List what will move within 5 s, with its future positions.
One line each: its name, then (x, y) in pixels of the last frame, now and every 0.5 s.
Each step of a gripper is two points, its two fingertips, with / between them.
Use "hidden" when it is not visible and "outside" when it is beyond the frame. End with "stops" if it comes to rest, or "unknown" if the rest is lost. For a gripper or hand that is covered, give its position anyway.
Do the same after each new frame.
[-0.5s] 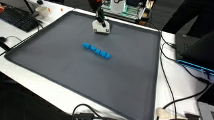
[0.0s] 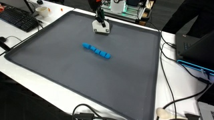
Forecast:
gripper: (105, 27)/(105, 27) (105, 27)/(105, 27) (106, 26)/(105, 29) (105, 23)/(103, 29) (105, 21)/(102, 27) (103, 20)/(100, 25) (101, 17)/(98, 22) (100, 14)/(97, 19) (97, 6)/(99, 11) (95, 0)/(103, 5) outside/(107, 2)

